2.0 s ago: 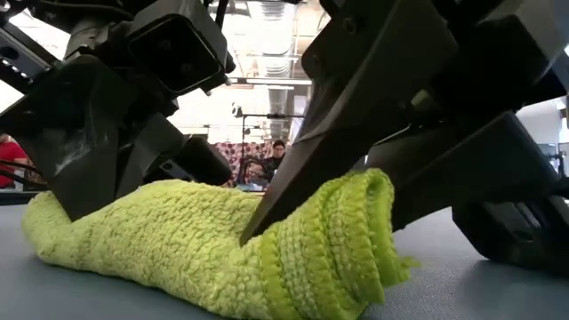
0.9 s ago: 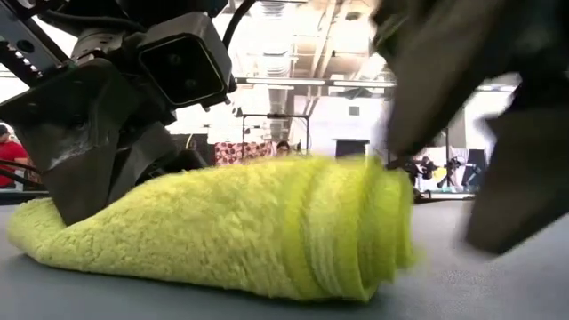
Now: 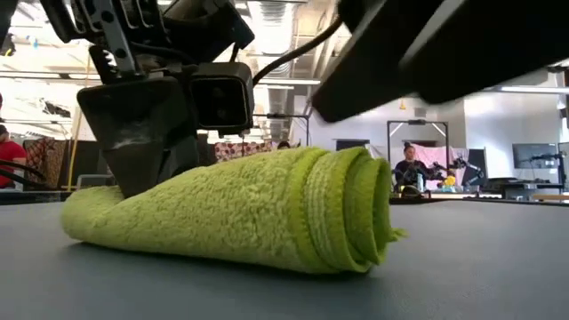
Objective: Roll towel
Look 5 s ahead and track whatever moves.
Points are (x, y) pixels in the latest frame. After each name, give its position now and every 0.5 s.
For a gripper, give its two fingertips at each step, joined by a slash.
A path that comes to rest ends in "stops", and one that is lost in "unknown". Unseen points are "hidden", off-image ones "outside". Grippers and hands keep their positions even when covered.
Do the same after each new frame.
green towel: (244, 212) (259, 214) (274, 216) (289, 219) (300, 225) (302, 224) (308, 220) (297, 218) (271, 218) (261, 217) (264, 215)
left gripper: (130, 201)/(151, 199) (133, 200)/(154, 198) (136, 200)/(157, 197) (139, 199)/(160, 196) (118, 69)/(169, 90) (129, 149)/(201, 156) (154, 226)/(215, 205) (179, 228)/(206, 213) (150, 220)/(174, 211) (140, 211)/(164, 204) (148, 204)/(171, 199)
right gripper: (322, 116)/(427, 98) (333, 139)/(415, 134) (343, 162)/(403, 170) (354, 185)/(391, 206) (349, 191)/(391, 212) (343, 188)/(385, 212) (340, 184)/(381, 209) (337, 182)/(378, 208) (336, 181)/(373, 209) (356, 189)/(395, 225) (322, 142)/(350, 172)

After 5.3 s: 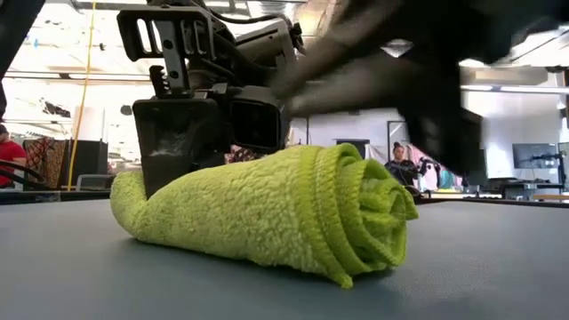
green towel: (267, 213) (268, 218) (269, 221) (268, 216) (270, 215) (270, 217) (270, 219) (218, 199) (145, 133) (72, 158) (70, 190)
left gripper: (153, 203)/(174, 197) (165, 195)/(185, 190) (165, 173)/(186, 175) (128, 106)/(165, 129) (166, 101)/(232, 121) (188, 165)/(240, 163) (206, 244)/(233, 218) (180, 213)/(197, 201) (138, 147)/(147, 140) (74, 170)/(86, 164) (72, 207)/(86, 200)
right gripper: (274, 91)/(290, 110) (286, 150)/(304, 163) (296, 196)/(316, 204) (299, 188)/(318, 201) (302, 187)/(321, 201) (298, 189)/(317, 202) (292, 192)/(311, 203) (343, 59)/(357, 76) (397, 19)/(401, 26) (399, 35)/(402, 49) (398, 32)/(399, 46)

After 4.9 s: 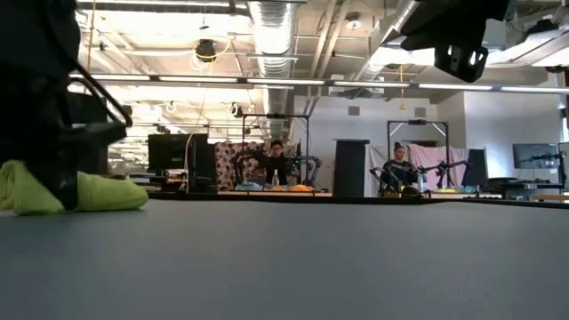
left gripper: (70, 210)/(84, 203) (77, 197)/(94, 191) (90, 189)/(98, 185) (115, 173)/(120, 170) (140, 172)/(143, 169) (116, 188)/(122, 185) (140, 145)/(146, 142) (129, 185)/(134, 182) (127, 198)/(132, 195) (173, 115)/(177, 112) (189, 58)/(191, 55)
right gripper: (400, 32)/(401, 46) (390, 33)/(392, 46) (384, 27)/(386, 41) (380, 22)/(382, 37) (378, 23)/(380, 38) (377, 22)/(380, 37) (376, 22)/(379, 37) (374, 22)/(377, 37) (373, 22)/(376, 36) (328, 27)/(330, 38) (322, 39)/(324, 46)

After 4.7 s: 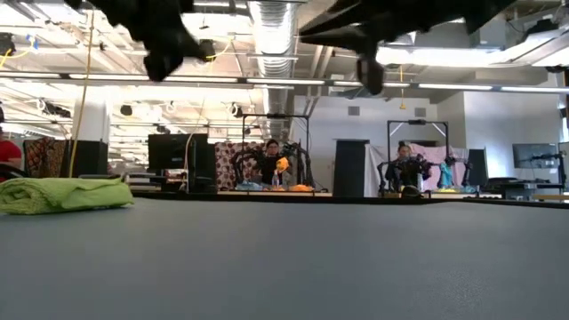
left gripper: (203, 60)/(206, 58) (179, 56)/(180, 52) (156, 51)/(155, 47) (159, 79)/(158, 75) (157, 94)/(156, 89) (154, 102)/(153, 98) (152, 109)/(151, 104) (150, 115)/(149, 110) stops
right gripper: (298, 31)/(300, 39) (338, 44)/(340, 50) (379, 58)/(380, 61) (394, 79)/(394, 84) (409, 103)/(410, 107) (427, 107)/(428, 111) (433, 109)/(434, 113) (437, 112)/(438, 116) stops

